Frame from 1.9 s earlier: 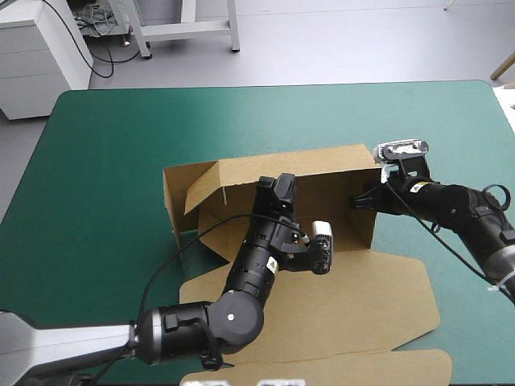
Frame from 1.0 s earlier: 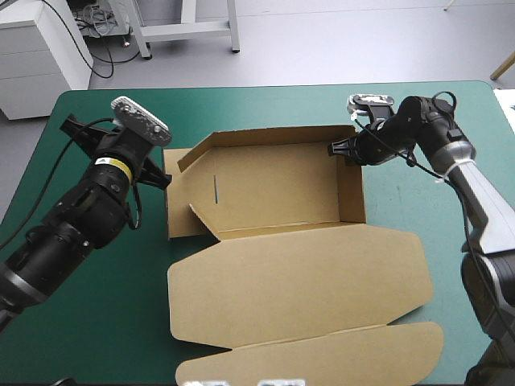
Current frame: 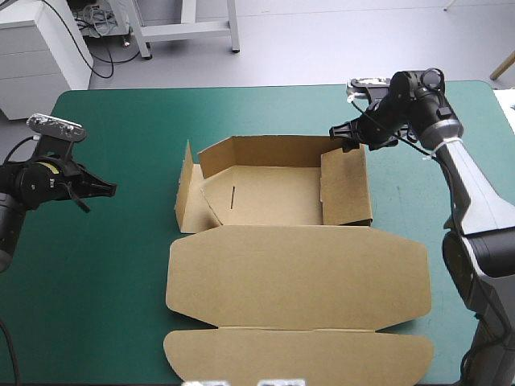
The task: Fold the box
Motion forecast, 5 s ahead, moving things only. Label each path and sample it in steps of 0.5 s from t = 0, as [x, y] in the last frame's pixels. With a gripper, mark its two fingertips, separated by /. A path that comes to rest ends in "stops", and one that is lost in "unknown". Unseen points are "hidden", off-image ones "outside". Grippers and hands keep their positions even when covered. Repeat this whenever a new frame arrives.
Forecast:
brown cardboard box: [291, 268] [291, 268] [291, 267] [294, 264] [300, 261] [308, 252] [329, 222] [336, 217] [324, 218] [300, 219] [279, 224]
left gripper: [90, 184]/[114, 190] [92, 181]/[107, 185] [94, 181]/[103, 184] [95, 182]/[104, 185] [95, 183]/[104, 186] [95, 184]/[104, 187] [96, 183]/[105, 186] [108, 176]/[114, 180] [129, 166]/[131, 172] [150, 158]/[150, 163] [163, 153]/[163, 159]
right gripper: [344, 150]/[353, 149] [357, 157]/[365, 157] [355, 174]/[373, 173] [351, 184]/[372, 182] [355, 182]/[369, 179] [364, 173]/[372, 171] [404, 140]/[413, 141] [415, 135]/[424, 136] [401, 136]/[410, 137] [374, 138]/[383, 138] [347, 143]/[355, 143]

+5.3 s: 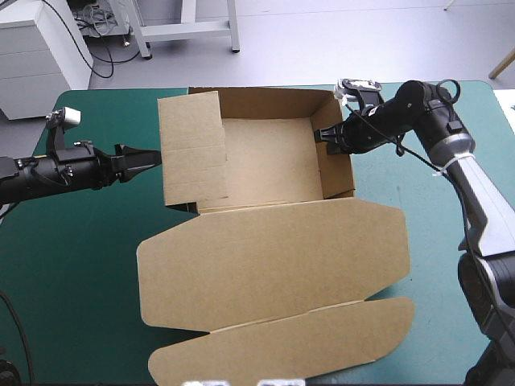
brown cardboard box: [270, 234] [254, 235] [239, 241] [236, 247] [235, 249] [232, 251] [231, 251] [230, 252] [234, 253] [237, 253] [239, 254]
left gripper: [163, 154]/[163, 161] [163, 158]/[163, 165] [161, 166]/[161, 173] [171, 185]/[170, 192] [173, 198]/[170, 204] [163, 204]/[157, 208] [161, 205]/[153, 208] [161, 206]/[153, 209] [165, 203]/[158, 207] [170, 200]/[164, 205] [173, 197]/[168, 202]
right gripper: [327, 152]/[336, 151] [312, 153]/[321, 152] [294, 160]/[303, 159] [284, 165]/[292, 164] [282, 168]/[291, 166] [284, 171]/[292, 170] [284, 171]/[292, 170] [284, 172]/[292, 171] [287, 174]/[295, 172] [289, 175]/[297, 173] [291, 176]/[299, 175]

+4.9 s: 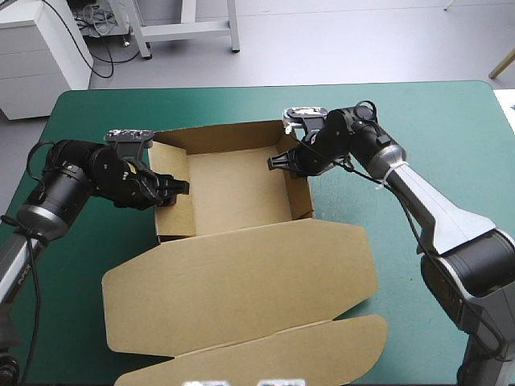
brown cardboard box: [240, 254] [231, 255] [224, 257] [247, 262] [271, 266] [271, 268] [267, 268] [264, 267] stops
left gripper: [175, 197]/[169, 203] [164, 197]/[157, 201] [154, 197]/[146, 199] [179, 197]/[172, 199] [205, 198]/[198, 198] [206, 199]/[200, 199] [205, 198]/[198, 198] [214, 189]/[207, 187] [215, 160]/[208, 159] [181, 135]/[194, 126] [138, 171]/[174, 151]
right gripper: [291, 176]/[299, 175] [288, 177]/[296, 175] [285, 177]/[293, 176] [309, 182]/[316, 181] [332, 187]/[339, 186] [333, 192]/[340, 190] [329, 193]/[337, 191] [325, 182]/[333, 180] [327, 164]/[336, 162] [333, 157]/[351, 155] [331, 172]/[357, 170]

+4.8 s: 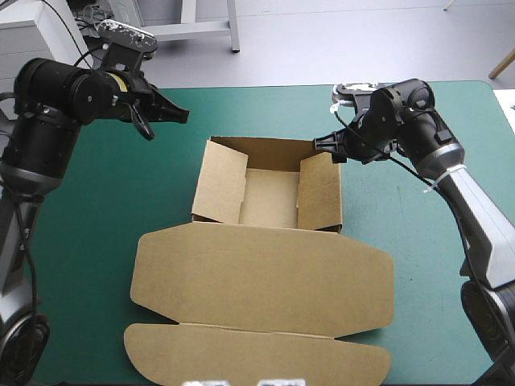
brown cardboard box: [262, 267] [262, 267] [265, 268] [268, 270] [277, 267] [392, 222] [438, 229] [444, 232] stops
left gripper: [150, 138]/[185, 118] [124, 208]/[162, 187] [103, 280]/[145, 255] [87, 354]/[130, 321] [84, 384]/[124, 363] [82, 384]/[123, 366] stops
right gripper: [335, 162]/[360, 161] [327, 183]/[353, 181] [326, 191]/[345, 190] [330, 192]/[337, 191] [341, 190]/[348, 189] [466, 164]/[473, 164] outside outside outside outside [420, 322]/[449, 295]

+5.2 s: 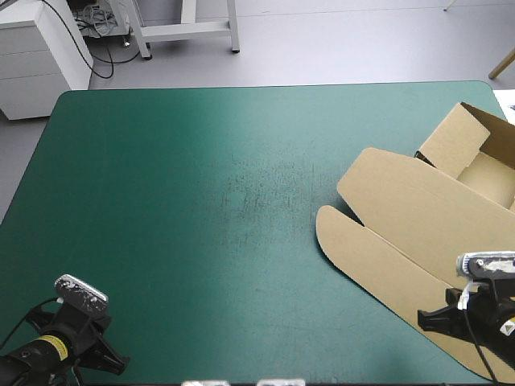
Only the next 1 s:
right gripper: [420, 322]/[449, 295] [414, 345]/[443, 308] [409, 364]/[439, 319]

